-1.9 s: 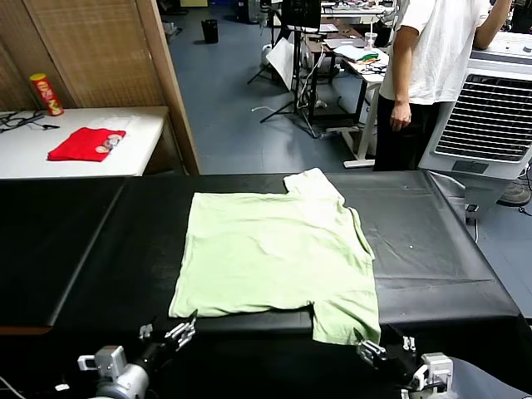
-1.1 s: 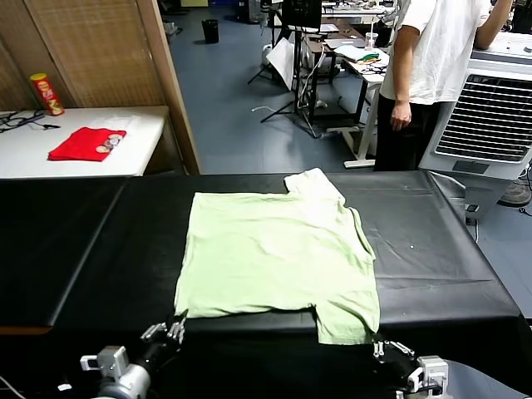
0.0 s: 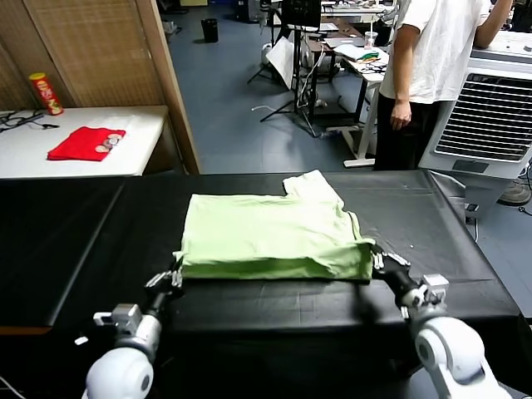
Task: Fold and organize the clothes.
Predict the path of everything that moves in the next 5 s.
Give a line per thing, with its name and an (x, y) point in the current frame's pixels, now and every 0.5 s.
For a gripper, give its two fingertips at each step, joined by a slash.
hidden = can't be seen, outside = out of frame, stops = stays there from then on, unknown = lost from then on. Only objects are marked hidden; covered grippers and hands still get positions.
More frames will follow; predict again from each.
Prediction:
light green shirt: (278, 234) (277, 233) (276, 233) (275, 238) (274, 247) (273, 257) stops
robot's left gripper: (182, 258)/(185, 258) (190, 248)/(193, 248) (173, 261)/(202, 262) (177, 272)/(199, 273) (182, 283)/(185, 283) (173, 302)/(181, 302) (156, 283)/(189, 284) (174, 224)/(201, 223) (181, 213)/(206, 211) (183, 217)/(204, 216) (192, 216)/(194, 216)
robot's right gripper: (366, 233)/(363, 233) (358, 228)/(345, 231) (379, 248)/(350, 255) (361, 266)/(358, 267) (372, 283)/(369, 284) (383, 304)/(360, 309) (392, 248)/(359, 253) (371, 202)/(342, 205) (349, 193)/(324, 196) (331, 201)/(321, 201) (327, 195)/(325, 195)

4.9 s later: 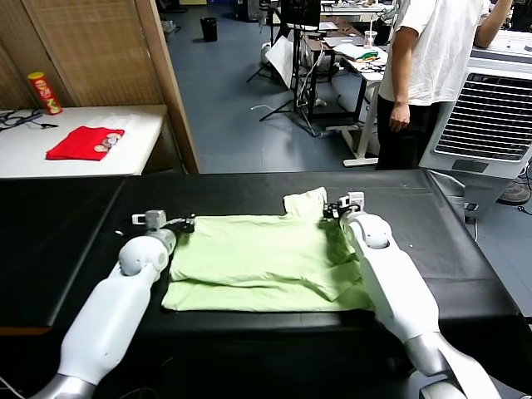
light green shirt: (271, 261) (269, 256) (270, 271) (273, 277) (271, 277) (271, 277) (269, 275) (265, 271) (265, 271) (267, 271) (248, 270)
robot's left gripper: (193, 216)/(196, 216) (180, 214)/(183, 214) (173, 245)/(176, 246) (169, 275)/(172, 276) (146, 265)/(177, 268) (157, 260)/(185, 258) (169, 262)/(175, 261) (170, 241)/(176, 241) (148, 247)/(178, 249) (165, 271)/(187, 271) (164, 267)/(168, 267)
robot's right gripper: (327, 199)/(325, 199) (338, 195)/(336, 196) (348, 233)/(346, 233) (349, 252)/(342, 254) (372, 235)/(342, 243) (354, 229)/(327, 233) (343, 231)/(336, 232) (348, 235)/(334, 237) (366, 237)/(336, 243) stops

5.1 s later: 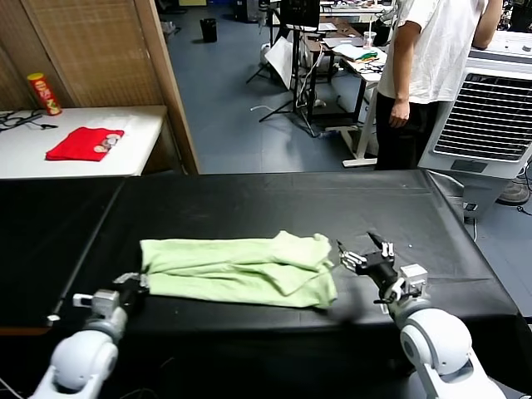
light green shirt: (243, 269) (216, 268) (227, 268) (238, 269) (247, 269) (247, 269) (247, 269) (247, 269) (247, 269) (228, 266) (138, 251)
robot's left gripper: (153, 265)/(156, 265) (137, 253)/(141, 254) (233, 257)/(236, 257) (262, 254)/(266, 254) (264, 252)/(285, 249) (207, 256)/(237, 254) (188, 263)/(217, 259) (192, 265)/(214, 254) (201, 264)/(210, 258) (190, 254)/(192, 254) (107, 235)/(110, 235)
robot's right gripper: (368, 234)/(337, 241) (371, 239)/(338, 246) (378, 247)/(345, 253) (371, 249)/(338, 255) (350, 247)/(319, 257) (305, 236)/(277, 249) (321, 252)/(292, 264) (318, 251)/(287, 261) (317, 249)/(286, 260) (326, 248)/(294, 258) (327, 247)/(295, 257)

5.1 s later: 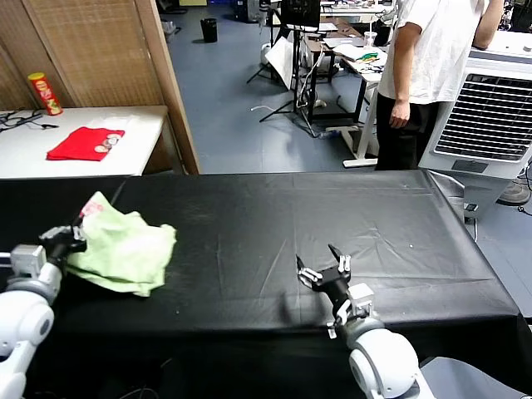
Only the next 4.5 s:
light green shirt: (120, 249) (133, 254) (194, 254) (209, 260) (216, 262) (222, 259) (244, 253) stops
robot's left gripper: (88, 225)/(91, 225) (134, 223)/(137, 223) (222, 231)/(225, 231) (239, 239)/(268, 243) (202, 248)/(233, 250) (192, 260)/(224, 261) (178, 264)/(210, 266) (162, 283)/(196, 286) (159, 313)/(195, 316) unknown
robot's right gripper: (327, 248)/(295, 257) (329, 252)/(298, 261) (338, 254)/(306, 263) (313, 259)/(284, 267) (285, 255)/(261, 254) (269, 244)/(267, 244) (315, 217)/(300, 228) (377, 260)/(341, 269) (403, 309)/(362, 313) unknown

